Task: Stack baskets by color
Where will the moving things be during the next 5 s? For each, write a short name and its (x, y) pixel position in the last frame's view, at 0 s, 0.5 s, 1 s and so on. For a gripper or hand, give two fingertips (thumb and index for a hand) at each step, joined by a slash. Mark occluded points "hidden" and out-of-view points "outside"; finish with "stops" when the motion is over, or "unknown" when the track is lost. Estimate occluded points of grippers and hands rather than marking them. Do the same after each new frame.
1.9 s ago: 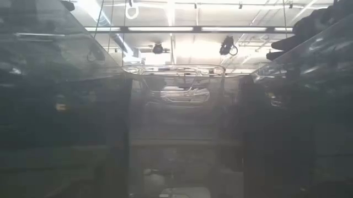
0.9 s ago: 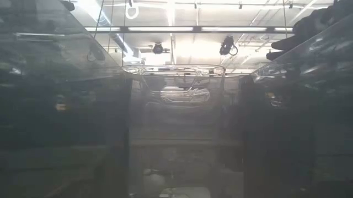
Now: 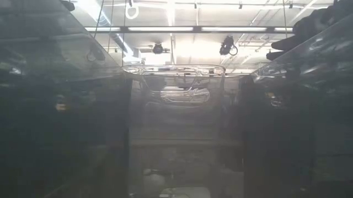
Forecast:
smoky gray plastic bin: (50, 105) (50, 105) (50, 105) (50, 105) (50, 105) (50, 105) (50, 105) (49, 104) (47, 102) (66, 44) (127, 24)
robot's left gripper: (79, 11)/(77, 10) (75, 11)/(73, 8) outside outside outside outside outside outside outside outside outside

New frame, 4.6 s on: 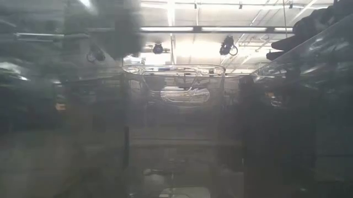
smoky gray plastic bin: (72, 30) (141, 22) (170, 16) (163, 30) (133, 46) (88, 69) (69, 86) stops
smoky gray plastic bin: (176, 121) (176, 121) (176, 121) (173, 120) (148, 112) (99, 102) (76, 99) stops

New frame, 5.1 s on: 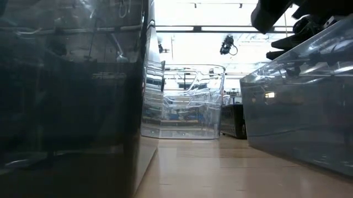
smoky gray plastic bin: (306, 103) (306, 103) (303, 74) (301, 46) (251, 20) (196, 13) (136, 18) (97, 19) (97, 21) (108, 25) (111, 28)
black gloved hand: (263, 31)/(294, 16) (252, 38)/(279, 28) outside outside outside outside outside outside outside outside outside

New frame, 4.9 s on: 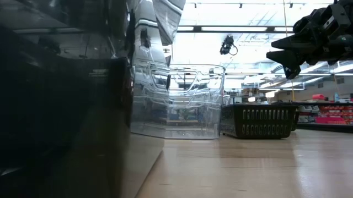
smoky gray plastic bin: (73, 88) (74, 88) (73, 88) (73, 88) (73, 88) (73, 88) (73, 88) (73, 88) (74, 88) (78, 89) (82, 91)
smoky gray plastic bin: (80, 99) (81, 99) (79, 99) (79, 99) (79, 99) (79, 99) (79, 99) (79, 99) (80, 99) (84, 99) (89, 99)
smoky gray plastic bin: (110, 28) (113, 30) (85, 63) (85, 63) (85, 63) (85, 63) (85, 63) (85, 63) (87, 63) (92, 63) (98, 63)

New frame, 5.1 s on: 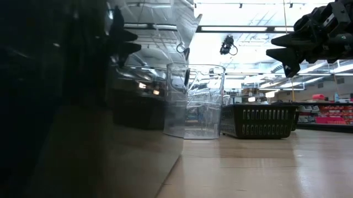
smoky gray plastic bin: (83, 91) (85, 93) (89, 93) (91, 93) (95, 93) (100, 93) (101, 93) (105, 93) stops
smoky gray plastic bin: (89, 99) (91, 99) (94, 99) (96, 99) (100, 99) (106, 99) (107, 99) (110, 99) stops
smoky gray plastic bin: (99, 63) (97, 63) (97, 64) (97, 67) (99, 70) (103, 71) (104, 72) (107, 76) stops

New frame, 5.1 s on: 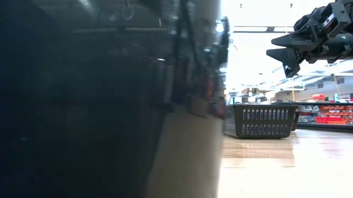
robot's left gripper: outside (190, 34)/(187, 27) (194, 49)/(191, 44) (189, 83)/(187, 79) (186, 89)/(185, 86) (192, 87)/(192, 86) (181, 87)/(181, 87) (178, 64)/(178, 64) (175, 37)/(175, 37) (172, 10)/(172, 10) outside

